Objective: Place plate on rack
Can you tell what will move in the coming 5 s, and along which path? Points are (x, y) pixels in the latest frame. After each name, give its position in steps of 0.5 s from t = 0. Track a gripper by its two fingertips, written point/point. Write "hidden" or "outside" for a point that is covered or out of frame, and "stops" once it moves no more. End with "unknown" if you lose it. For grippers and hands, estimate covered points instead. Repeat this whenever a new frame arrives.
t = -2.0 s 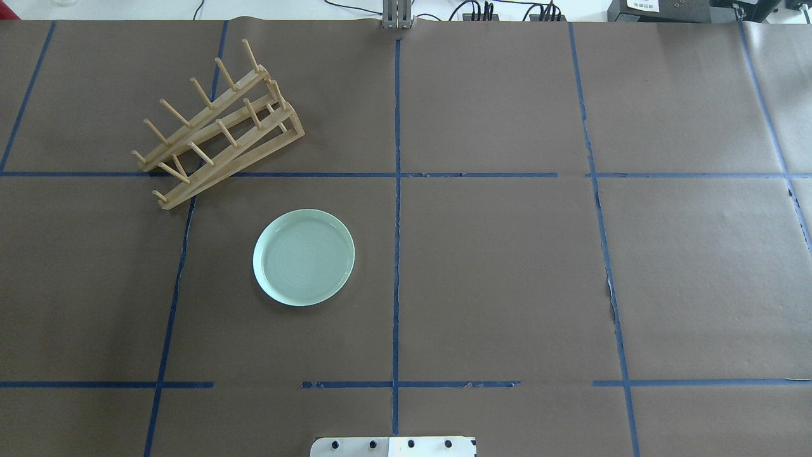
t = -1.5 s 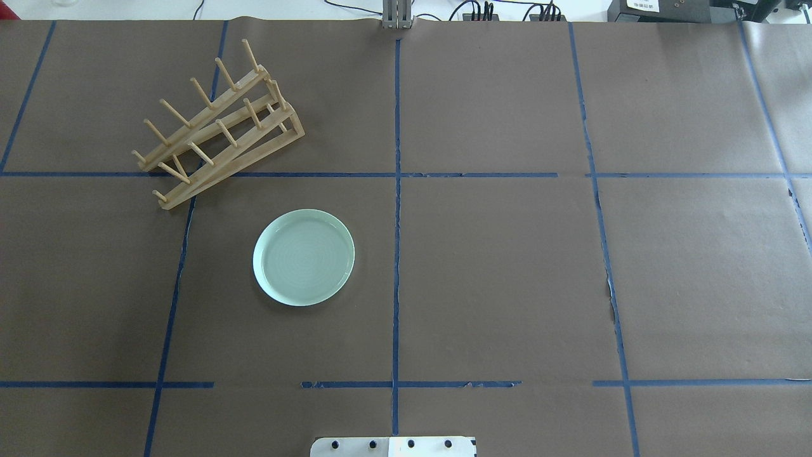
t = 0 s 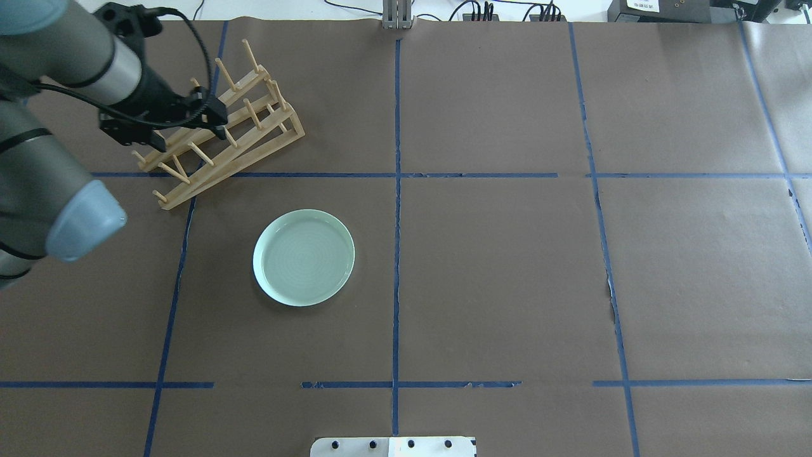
pale green plate: (303, 258) (303, 258) (303, 258) (303, 258) (302, 258) (308, 231) (325, 159) (342, 87) (304, 28) (244, 19) (228, 26)
robot's left gripper: (159, 144)/(215, 133) (281, 182)/(331, 165) (315, 221)/(358, 209) (330, 233)/(356, 226) (345, 235)/(347, 235) (352, 233)/(353, 233) (377, 170)/(378, 169) (368, 40)/(369, 39) outside outside outside

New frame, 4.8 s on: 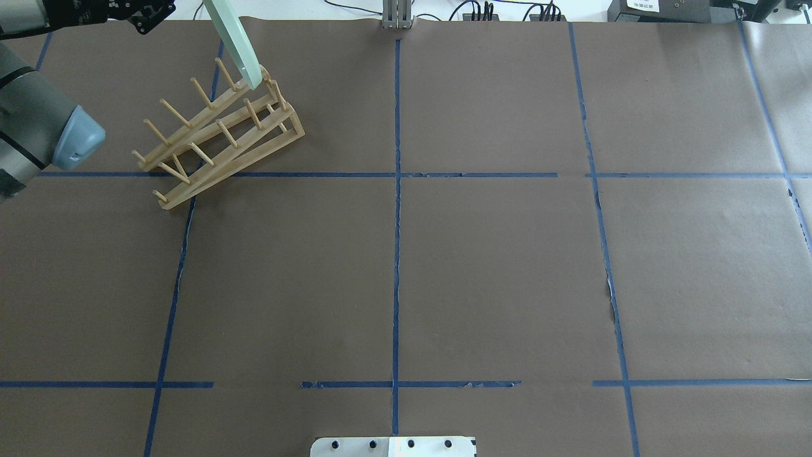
pale green plate: (230, 28) (225, 24) (238, 46) (245, 63) (244, 72) stops
robot's left gripper: outside outside (222, 6)/(222, 5) (231, 25)/(231, 24) (227, 33)/(228, 29) (217, 56)/(226, 22) (155, 125)/(180, 104) (28, 142)/(70, 146) outside outside outside

